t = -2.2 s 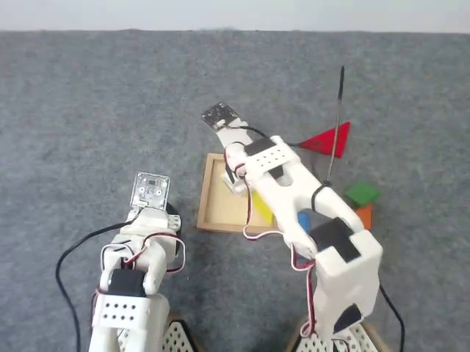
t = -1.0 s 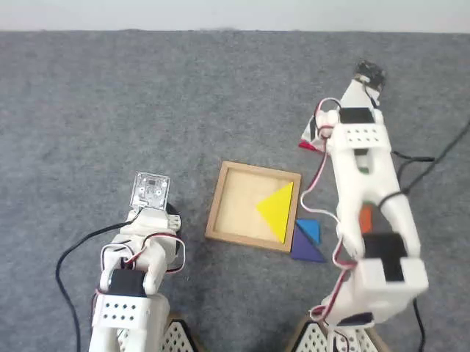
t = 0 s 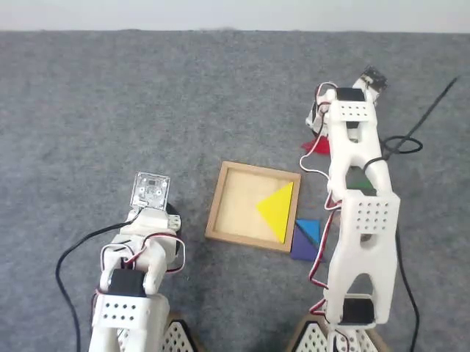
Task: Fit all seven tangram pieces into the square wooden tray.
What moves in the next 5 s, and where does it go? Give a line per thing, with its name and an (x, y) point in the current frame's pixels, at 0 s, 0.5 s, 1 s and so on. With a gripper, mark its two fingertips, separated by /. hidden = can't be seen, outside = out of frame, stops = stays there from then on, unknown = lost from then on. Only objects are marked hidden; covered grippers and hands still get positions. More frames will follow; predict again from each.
large red triangle: (332, 144) (341, 153) (349, 160) (351, 165) (351, 169) (349, 180) (348, 188) (349, 190) stops
green square: (363, 194) (363, 194) (368, 192) (372, 192) (374, 194) hidden hidden hidden (384, 206) stops
right gripper: (325, 136)/(336, 143) (331, 154)/(342, 158) (340, 154)/(352, 155) (346, 152)/(358, 152) (347, 156)/(359, 155) (347, 152)/(359, 150) (347, 154)/(360, 152) (347, 168)/(363, 166) (347, 181)/(366, 180) (346, 188)/(366, 186) (345, 189)/(365, 186)

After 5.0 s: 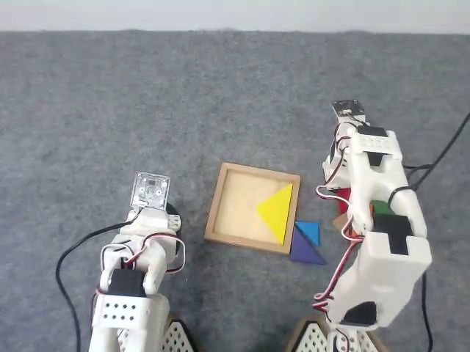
large red triangle: (350, 192) (314, 181) (278, 169) (249, 163) (252, 177) (255, 183) (255, 186) (258, 186) (261, 186) stops
right gripper: (345, 189)/(365, 186) (314, 184)/(330, 176) (282, 179)/(294, 165) (257, 178)/(265, 159) (257, 190)/(262, 170) (259, 196)/(264, 176) (259, 199)/(264, 179) (250, 202)/(258, 183) (241, 204)/(251, 187) (254, 207)/(264, 191) (280, 210)/(290, 195)

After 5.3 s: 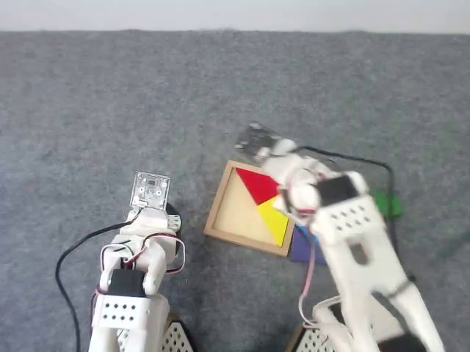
orange parallelogram: hidden hidden (361, 224) (361, 224) (361, 225) (361, 226) (360, 229) (354, 231) hidden hidden (239, 212)
small brown triangle: hidden hidden hidden hidden hidden (343, 222) (342, 224) (335, 225) (331, 222) stops
right gripper: (295, 212)/(306, 198) (348, 228)/(361, 216) (352, 230)/(367, 219) (356, 226)/(372, 219) (362, 221)/(380, 219) (368, 217)/(387, 219) (359, 223)/(377, 226) (347, 225)/(364, 227) (333, 213)/(349, 212) (285, 209)/(299, 203) (232, 215)/(244, 205)

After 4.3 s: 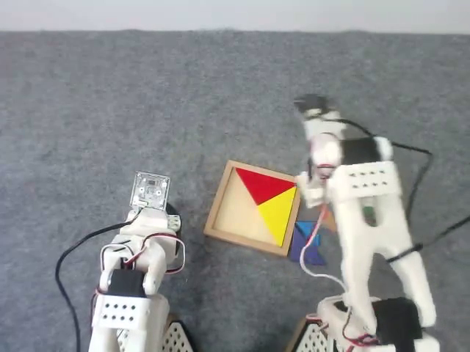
orange parallelogram: hidden (236, 213) (244, 210) (256, 209) (255, 209) (254, 211) (255, 220) (255, 229) (251, 233) (250, 232) (253, 229)
right gripper: (322, 203)/(338, 200) (230, 218)/(241, 207) (236, 212)/(248, 202) (247, 213)/(258, 202) (246, 213)/(258, 202) (245, 214)/(258, 203) (245, 223)/(257, 211) (245, 232)/(256, 219) (242, 236)/(252, 224) (241, 236)/(252, 223) (245, 224)/(256, 212)

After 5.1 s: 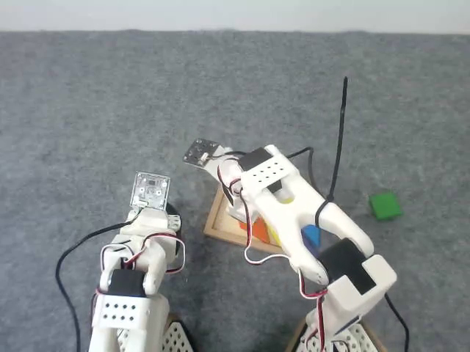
orange parallelogram: (254, 228) (256, 228) (256, 230) (261, 233) (265, 234) stops
right gripper: (246, 221)/(257, 210) (237, 219)/(248, 208) (239, 225)/(249, 214) (244, 232)/(253, 221) (245, 234)/(255, 223) (258, 226)/(268, 216) (296, 216)/(307, 205) (323, 227)/(339, 217) (321, 221)/(341, 216) (324, 220)/(339, 217) (289, 220)/(302, 213)

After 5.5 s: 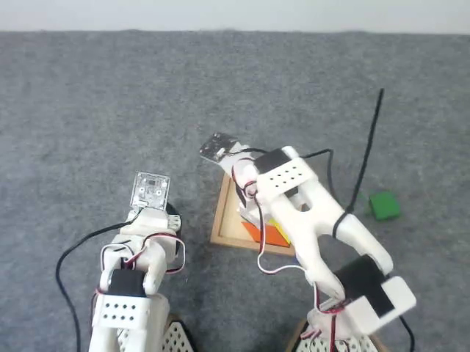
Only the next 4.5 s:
right gripper: (254, 221)/(265, 210) (252, 212)/(264, 202) (250, 203)/(264, 195) (248, 194)/(263, 187) (244, 202)/(257, 193) (239, 209)/(251, 200) (245, 214)/(256, 204) (254, 219)/(265, 209) (252, 225)/(263, 216) (242, 230)/(253, 221)

